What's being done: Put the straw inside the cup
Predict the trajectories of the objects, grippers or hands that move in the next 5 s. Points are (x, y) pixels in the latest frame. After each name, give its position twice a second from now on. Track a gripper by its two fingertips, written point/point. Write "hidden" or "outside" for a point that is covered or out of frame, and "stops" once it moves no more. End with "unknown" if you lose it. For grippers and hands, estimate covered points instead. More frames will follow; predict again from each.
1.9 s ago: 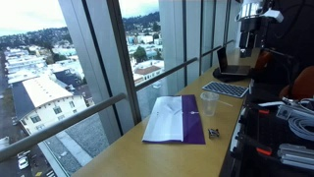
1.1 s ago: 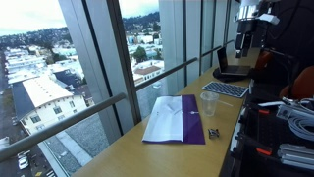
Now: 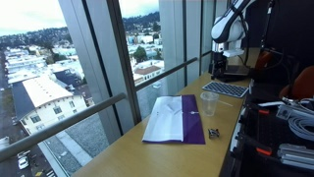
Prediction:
clear plastic straw: (219, 101) (219, 101) (219, 101) (219, 101) (219, 100) (224, 89) (230, 77) (236, 65) (238, 58) (234, 64) (229, 72)
gripper: (222, 76)/(213, 79) (220, 86)/(212, 90) (223, 95)/(215, 99) (222, 97)/(217, 101) (219, 98)/(218, 99) (218, 94)/(218, 94) (220, 87)/(219, 87) (234, 71)/(234, 71) (235, 58)/(235, 57) (230, 67)/(230, 67) (227, 75)/(227, 75)

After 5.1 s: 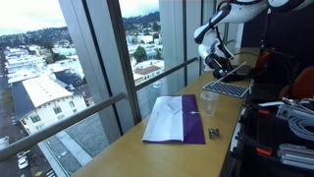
clear plastic straw: (228, 74) (225, 78) (224, 82) (224, 84) (224, 85) (224, 84) (223, 80) (224, 79) (226, 81) stops
gripper: (226, 76)/(226, 76) (223, 80)/(223, 80) (222, 86)/(222, 85) (222, 86)/(222, 86) (223, 87)/(223, 87) (223, 87)/(222, 87) (221, 83)/(221, 83) (221, 82)/(221, 82) (224, 83)/(224, 83) stops

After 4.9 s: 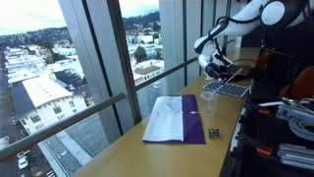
clear plastic straw: (227, 82) (227, 82) (225, 84) (223, 86) (221, 87) (217, 90) stops
gripper: (225, 84)/(225, 84) (224, 84)/(224, 84) (223, 86)/(223, 86) (221, 88)/(221, 88) (219, 90)/(219, 90) (220, 87)/(219, 86) (221, 86)/(214, 80) (223, 83)/(213, 75) (221, 86)/(213, 80) (216, 77)/(212, 73) (219, 68)/(221, 67)

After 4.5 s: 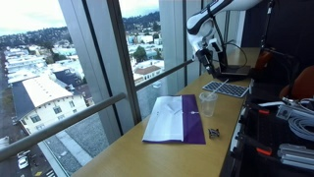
clear plastic straw: (215, 91) (215, 91) (215, 91) (215, 91) (215, 91) (215, 91) (215, 91) (215, 91) (212, 94) (210, 97) (210, 97)
gripper: (216, 78)/(212, 74) (219, 69)/(220, 67) (227, 65)/(236, 64) (242, 65)/(260, 63) (240, 65)/(258, 64) (224, 67)/(241, 69) (218, 74)/(237, 78) (214, 77)/(232, 80) (209, 74)/(226, 78) (199, 67)/(215, 72) (199, 65)/(214, 70)

